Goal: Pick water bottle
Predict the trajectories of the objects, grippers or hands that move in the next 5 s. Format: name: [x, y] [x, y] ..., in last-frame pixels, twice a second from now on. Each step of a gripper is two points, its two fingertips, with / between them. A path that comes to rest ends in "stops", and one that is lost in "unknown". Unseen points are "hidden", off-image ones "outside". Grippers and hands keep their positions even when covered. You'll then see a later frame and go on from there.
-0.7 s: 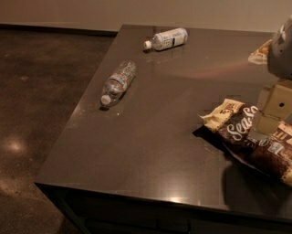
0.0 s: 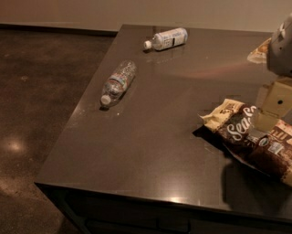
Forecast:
robot gripper: [249, 59]/[253, 136] [226, 55]/[232, 125] [198, 51]/[210, 116] [168, 47]/[188, 109] [143, 44]/[169, 104] [121, 44]/[154, 103] [105, 51]/[146, 102] [95, 59]/[140, 102] [94, 67]/[139, 102] [97, 75]/[136, 101] [103, 80]/[130, 98]

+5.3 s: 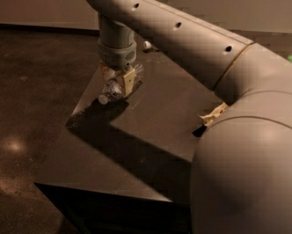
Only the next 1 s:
clear plastic water bottle: [121, 83] [120, 76] [118, 66]
robot gripper: [107, 82]/[126, 96] [105, 77]/[125, 90] [102, 67]/[124, 83]

